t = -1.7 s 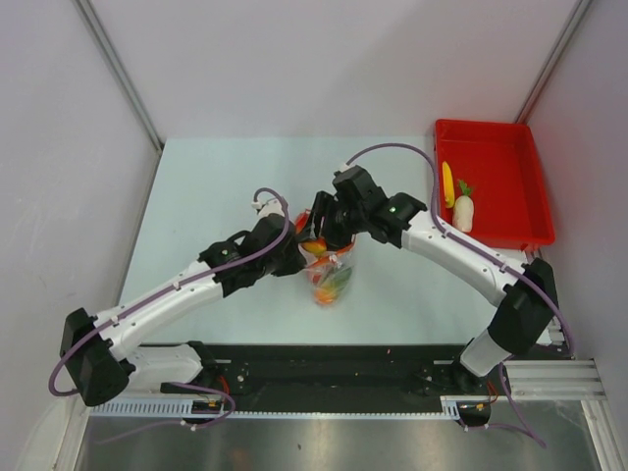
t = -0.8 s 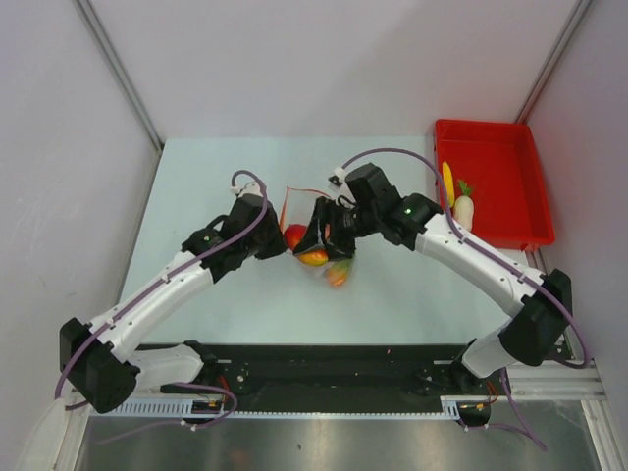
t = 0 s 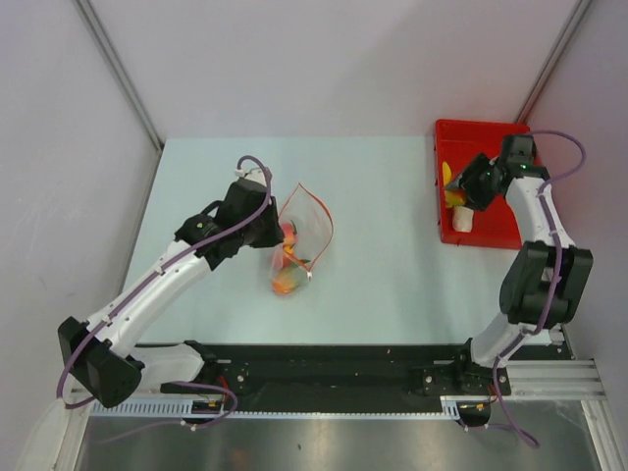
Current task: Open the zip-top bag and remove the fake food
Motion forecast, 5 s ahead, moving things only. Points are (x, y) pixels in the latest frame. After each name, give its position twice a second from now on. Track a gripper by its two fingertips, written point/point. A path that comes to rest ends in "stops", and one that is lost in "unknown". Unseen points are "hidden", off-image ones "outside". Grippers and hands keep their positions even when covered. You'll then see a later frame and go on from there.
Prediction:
clear zip-top bag with orange zipper: (300, 241) (303, 244) (306, 245) (306, 246) (302, 250) (299, 254) stops
red-yellow fake mango: (455, 197) (481, 210) (487, 221) hidden hidden (488, 220) stops
small red fake pepper: (283, 259) (284, 260) (286, 260) (285, 260) (283, 261) (281, 263) (280, 265) (276, 268) (271, 268) (268, 271) (276, 271)
robot's left gripper: (282, 234)/(282, 234) (291, 240)/(291, 240) (295, 238)/(295, 238) (298, 241)/(298, 241) (296, 240)/(296, 240) (288, 241)/(288, 241) (286, 249)/(286, 249) (287, 253)/(287, 253) (294, 254)/(294, 254) (296, 257)/(296, 257) (290, 256)/(290, 256)
robot's right gripper: (447, 189)/(460, 202) (470, 204)/(485, 216) (469, 203)/(494, 218) (338, 203)/(354, 203) (303, 243)/(308, 243) (290, 249)/(297, 248) (292, 275)/(310, 273) (288, 284)/(313, 282) (283, 261)/(311, 270) (281, 267)/(298, 273) (282, 259)/(299, 257)

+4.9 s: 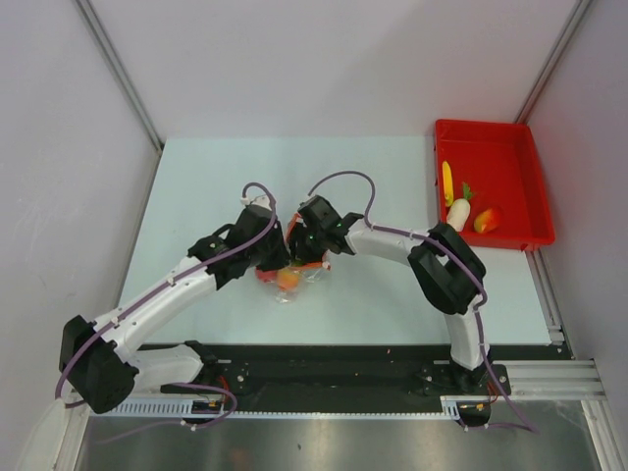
clear zip-top bag with orange zipper: (295, 262) (307, 249) (308, 241) (305, 254) (306, 251) (304, 247) (309, 249) (314, 250) (316, 254) (314, 257) (311, 262)
red-yellow fake mango: (488, 220) (488, 220) (488, 220) (488, 220) hidden (491, 221) (509, 226) (515, 229) stops
green-orange fake mango: (290, 275) (301, 259) (305, 255) (309, 238) (369, 168) (479, 178) (495, 201) (501, 202) stops
pink fake peach: hidden hidden (295, 239) (299, 266) (297, 252) (292, 247) (300, 252) (304, 253) (310, 254) (307, 258) (303, 262)
small red fake pepper: (267, 273) (295, 266) (300, 265) (297, 291) (297, 288) (283, 281) (289, 285) (293, 285) (300, 287) (299, 289) (299, 294)
robot's left gripper: (291, 259)/(291, 259) (297, 246)/(297, 246) (281, 240)/(281, 240) (284, 247)/(284, 247) (285, 248)/(285, 248) (285, 238)/(285, 238) (293, 242)/(293, 242) (297, 241)/(297, 241) (300, 240)/(300, 240) (306, 250)/(306, 250) (299, 252)/(299, 252)
robot's right gripper: (282, 265)/(299, 267) (286, 244)/(301, 238) (293, 254)/(308, 245) (295, 240)/(311, 234) (376, 135)/(391, 142) (482, 178)/(494, 193) (485, 197)/(508, 215) (382, 180)/(411, 186) (311, 224)/(318, 223) (303, 239)/(309, 239) (301, 250)/(309, 249)

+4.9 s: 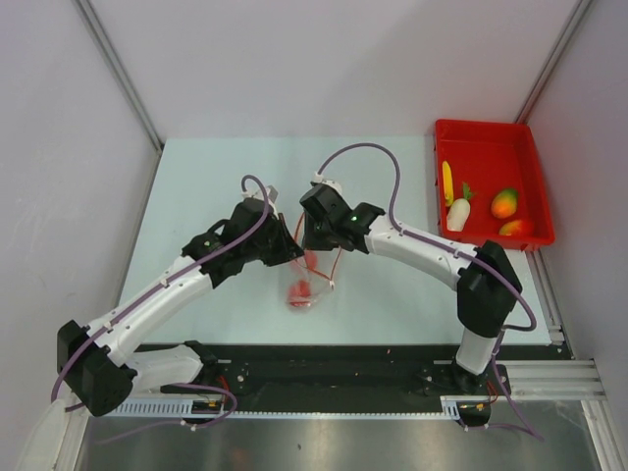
pink fake peach: (306, 261) (295, 265) (293, 263) (300, 258) (292, 242) (306, 204) (421, 181) (490, 210) (480, 223) (485, 220) (481, 223)
small red fake pepper: (299, 293) (297, 297) (296, 297) (296, 299) (309, 294) stops
robot's left gripper: (303, 252)/(303, 252) (295, 252)/(295, 252) (291, 258)/(291, 258) (284, 256)/(284, 256) (283, 259)/(283, 259) (288, 259)/(288, 259) (285, 251)/(285, 251) (291, 256)/(291, 256) (295, 254)/(295, 254) stops
robot's right gripper: (304, 245)/(309, 245) (286, 261)/(303, 258) (276, 259)/(297, 255) (289, 260)/(306, 256) (284, 232)/(301, 230) (292, 196)/(304, 204) (425, 149)/(437, 162) (492, 199)/(504, 212) (467, 196)/(492, 215) (335, 212)/(360, 210) (296, 237)/(305, 235)

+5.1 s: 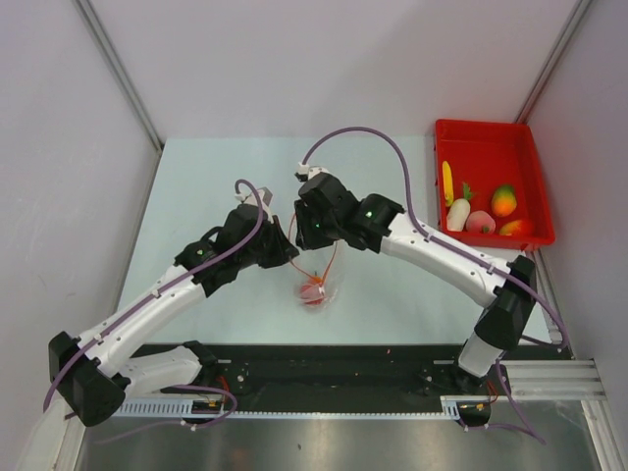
clear zip-top bag with orange zipper: (316, 259) (316, 266) (311, 274) (307, 281) (306, 281) (312, 275) (321, 265) (330, 255) (337, 254) (311, 251) (273, 213)
small red fake pepper: (312, 292) (311, 293) (310, 293) (307, 293) (305, 291) (313, 280) (315, 263) (308, 243) (302, 232) (301, 246) (417, 185)
robot's left gripper: (297, 251)/(297, 251) (298, 254)/(298, 254) (290, 266)/(290, 266) (286, 276)/(286, 276) (282, 280)/(282, 280) (287, 277)/(287, 277) (296, 264)/(296, 264) (296, 259)/(296, 259) (307, 259)/(307, 259) (288, 248)/(288, 248) (258, 208)/(258, 208)
robot's right gripper: (299, 241)/(304, 240) (308, 262)/(309, 262) (304, 284)/(314, 280) (297, 292)/(315, 285) (293, 293)/(313, 284) (301, 296)/(321, 287) (296, 244)/(316, 239) (291, 234)/(310, 234) (282, 219)/(300, 228) (282, 241)/(297, 249) (403, 176)/(418, 189)

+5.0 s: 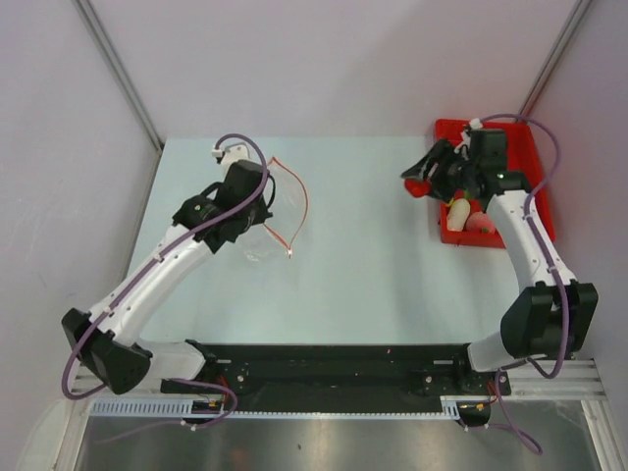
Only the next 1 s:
small red fake pepper: (417, 185) (477, 170) (482, 180)
robot's left gripper: (258, 208)/(258, 208) (266, 211)/(268, 211) (265, 196)/(298, 194)
robot's right gripper: (404, 176)/(418, 189) (475, 174)/(491, 187) (478, 181)/(503, 196)

